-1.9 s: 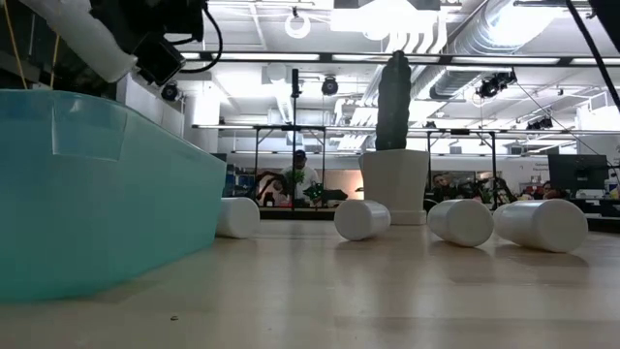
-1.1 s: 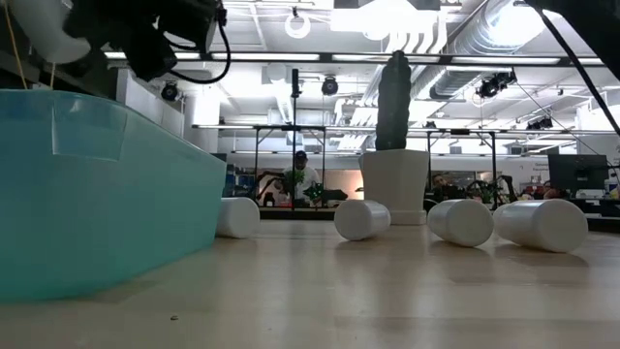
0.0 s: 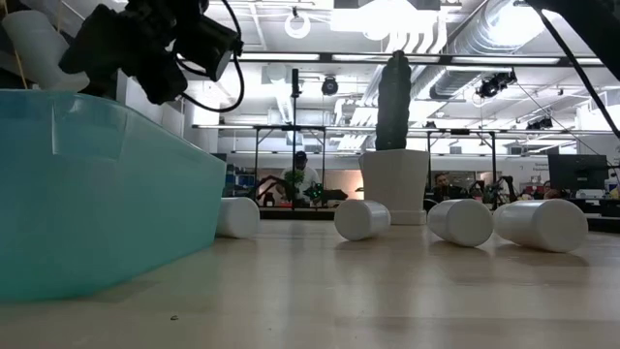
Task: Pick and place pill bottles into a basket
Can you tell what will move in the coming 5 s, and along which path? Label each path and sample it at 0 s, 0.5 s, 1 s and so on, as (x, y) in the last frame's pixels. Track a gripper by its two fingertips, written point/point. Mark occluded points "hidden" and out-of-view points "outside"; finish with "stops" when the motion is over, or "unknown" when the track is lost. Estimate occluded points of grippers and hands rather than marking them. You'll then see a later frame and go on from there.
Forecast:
white pill bottle: (45, 51) (43, 42) (47, 54) (113, 45) (178, 35) (217, 32) (233, 17) (241, 3) (235, 1) (231, 0) (244, 0)
robot's left gripper: (48, 76)/(64, 57) (46, 67)/(63, 45) (50, 77)/(67, 56) (130, 71)/(146, 48) (185, 47)/(200, 19) (227, 45)/(240, 21) (251, 26)/(259, 5) (243, 15)/outside (231, 24)/(237, 7) (241, 17)/outside outside
robot's right gripper: outside outside outside outside outside outside (127, 3)/(150, 28) outside/(149, 12) (172, 6)/(181, 28) outside/(204, 14) outside/(215, 13)

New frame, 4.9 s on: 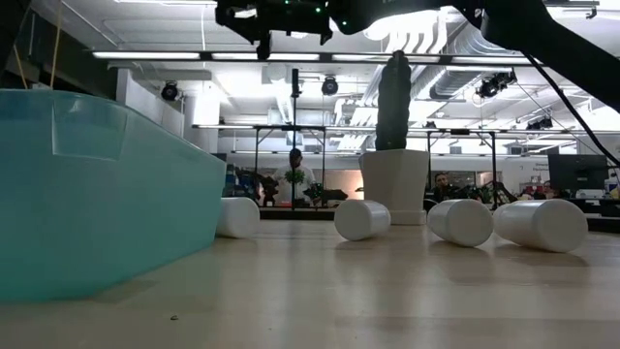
white pill bottle: (243, 0) (248, 0) (250, 0) (250, 0) (250, 0) (246, 1) (224, 7) (203, 12) (187, 36) (171, 63) (123, 14)
robot's left gripper: outside (258, 6)/outside (261, 7)/outside (262, 4)/outside (262, 5)/outside (263, 5)/outside (261, 0)/outside (229, 20)/(241, 6) (224, 31)/(236, 15) (228, 52)/(240, 35) (237, 46)/(247, 27)
robot's right gripper: outside/(214, 16) outside/(230, 6) outside/(238, 2) outside outside outside outside outside/(185, 8) (152, 44)/(160, 67) (142, 55)/(159, 84) outside/(110, 41)

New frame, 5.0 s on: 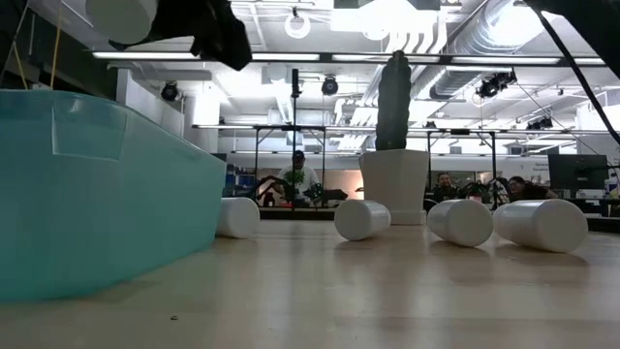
white pill bottle: (123, 14) (93, 75) hidden hidden hidden hidden hidden hidden hidden hidden hidden
robot's right gripper: outside/(110, 41) (57, 48)/(102, 103) (57, 35)/(103, 101) (113, 91)/(151, 135) (187, 146)/(220, 171) (198, 174)/(230, 192) (189, 187)/(222, 205) (189, 200)/(222, 217) (181, 203)/(211, 220) (186, 203)/(198, 212) (192, 202)/(195, 205)

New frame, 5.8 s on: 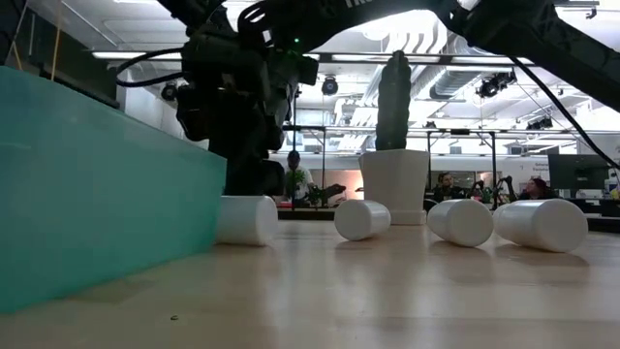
white pill bottle: (236, 220) (230, 221) (226, 221) (225, 221) (221, 222) (202, 210) (170, 144) (92, 88) (4, 48) hidden hidden
teal plastic basket: (91, 191) (86, 191) (83, 191) (81, 191) (79, 191) (73, 191) stops
robot's right gripper: (207, 192)/(220, 217) (195, 198)/(210, 220) (180, 198)/(200, 221) (177, 233)/(200, 254) (177, 243)/(192, 257) (170, 234)/(184, 246) (173, 157)/(185, 169) (34, 4)/(57, 30) outside outside outside

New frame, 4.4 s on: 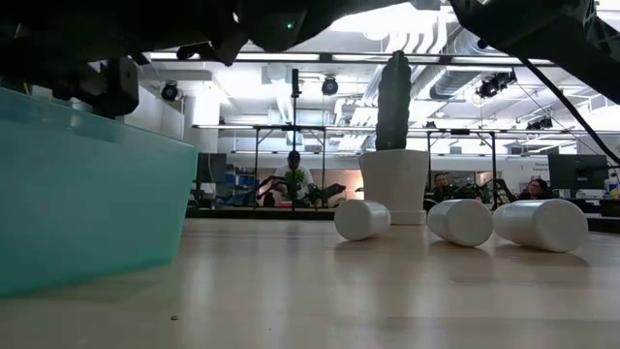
robot's left gripper: (224, 57)/(235, 40) (225, 57)/(237, 40) (225, 57)/(236, 40) (225, 57)/(236, 40) (224, 57)/(236, 40) (224, 57)/(236, 40) (221, 60)/(233, 44) (224, 61)/(237, 45) (230, 53)/(241, 35) (218, 31)/(224, 7) (159, 47)/(161, 16)
robot's right gripper: outside outside outside outside outside outside (116, 50)/(157, 82) (263, 123)/(303, 137) (303, 139)/(342, 141) (312, 106)/(348, 109) (325, 87)/(359, 91)

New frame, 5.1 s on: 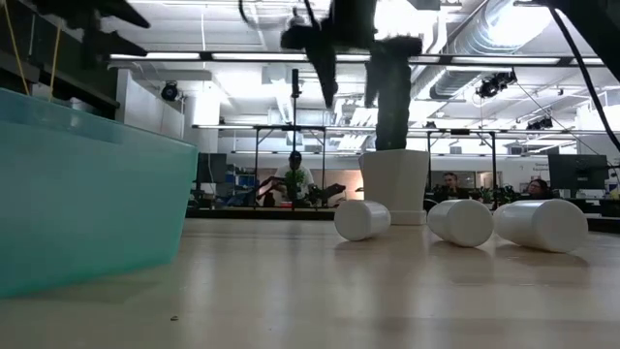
robot's left gripper: (147, 49)/(149, 17) (122, 37)/(121, 1) (114, 43)/(113, 7) (111, 45)/(111, 9) (107, 48)/(106, 12) (101, 47)/(99, 9) (98, 48)/(97, 11) (97, 49)/(96, 11) (94, 50)/(93, 13) stops
robot's right gripper: (336, 108)/(370, 108) (355, 167)/(396, 163) (340, 180)/(385, 179) (340, 179)/(387, 178) (332, 178)/(380, 180) (340, 195)/(387, 193) (338, 210)/(387, 207) (324, 222)/(371, 221) (323, 224)/(365, 222) (289, 220)/(327, 225) (294, 214)/(317, 224)

